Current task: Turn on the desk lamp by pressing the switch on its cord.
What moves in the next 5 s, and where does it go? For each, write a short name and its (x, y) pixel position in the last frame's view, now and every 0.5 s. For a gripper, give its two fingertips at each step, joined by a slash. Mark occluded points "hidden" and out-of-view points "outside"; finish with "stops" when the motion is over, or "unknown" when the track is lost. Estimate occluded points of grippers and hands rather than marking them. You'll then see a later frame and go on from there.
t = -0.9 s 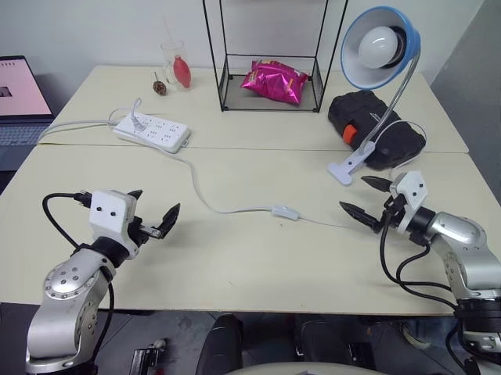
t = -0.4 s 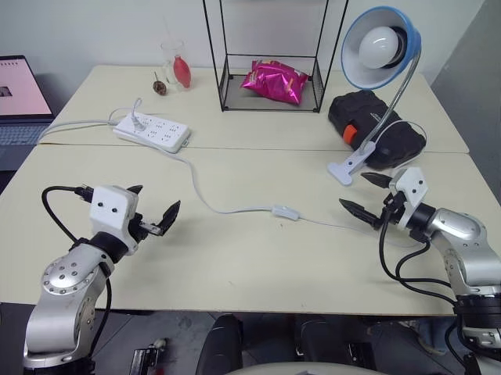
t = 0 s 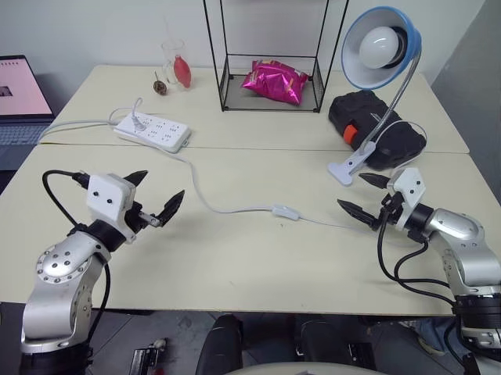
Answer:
white inline cord switch: (285, 213) (285, 213) (285, 213) (285, 213) (286, 212) (288, 213) (289, 205) (292, 186) (291, 181) stops
left gripper: (148, 170)/(185, 190) (221, 174)/(240, 200) (256, 188)/(268, 209) (272, 197)/(281, 217) (280, 202)/(288, 221) (284, 206)/(289, 219) (286, 200)/(291, 210) (290, 182)/(294, 193) stops
right gripper: (359, 174)/(337, 199) (344, 195)/(326, 225) (341, 208)/(322, 237) (340, 211)/(320, 240) (341, 213)/(321, 241) (342, 212)/(321, 241) (335, 209)/(317, 228) (316, 202)/(309, 201) (300, 191)/(296, 179) (291, 185)/(286, 175) (288, 186)/(285, 180)

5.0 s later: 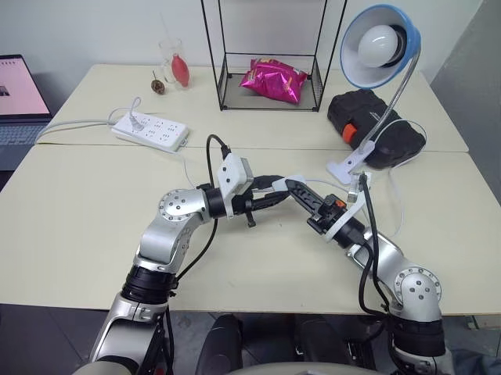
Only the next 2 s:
white inline cord switch: (289, 183) (288, 180) (287, 178) (282, 186) (283, 194)
left gripper: (288, 179)/(292, 191) (287, 177)/(290, 189) (285, 176)/(290, 187) (280, 183)/(285, 192) (281, 191)/(286, 199)
right gripper: (288, 186)/(285, 180) (285, 184)/(282, 180) (292, 190)/(289, 182) (320, 199)/(299, 212) (331, 195)/(309, 224)

